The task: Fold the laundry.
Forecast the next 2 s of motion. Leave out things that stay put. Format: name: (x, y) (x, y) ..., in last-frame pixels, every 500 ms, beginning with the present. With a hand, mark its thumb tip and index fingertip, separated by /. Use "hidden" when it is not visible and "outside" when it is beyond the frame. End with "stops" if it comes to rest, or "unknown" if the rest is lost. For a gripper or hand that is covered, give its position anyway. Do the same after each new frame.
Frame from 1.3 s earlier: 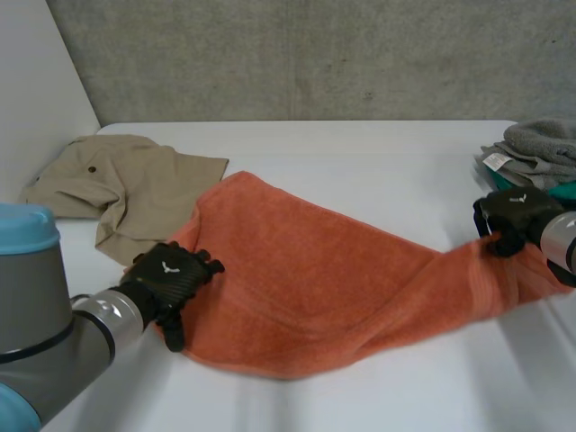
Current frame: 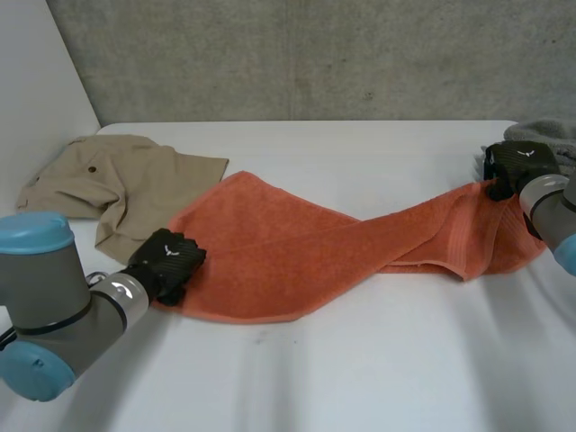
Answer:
orange towel: (329, 251) (324, 240) (300, 237) (286, 227) (281, 197)
left robot hand: (178, 298)/(200, 269) (153, 229)/(166, 204) (138, 179)/(139, 165) (147, 164)/(147, 150) (154, 97)/(153, 80)
right robot hand: (491, 193)/(488, 178) (491, 176)/(486, 163) (465, 160)/(460, 125) (431, 187)/(424, 127) (404, 255)/(386, 219)

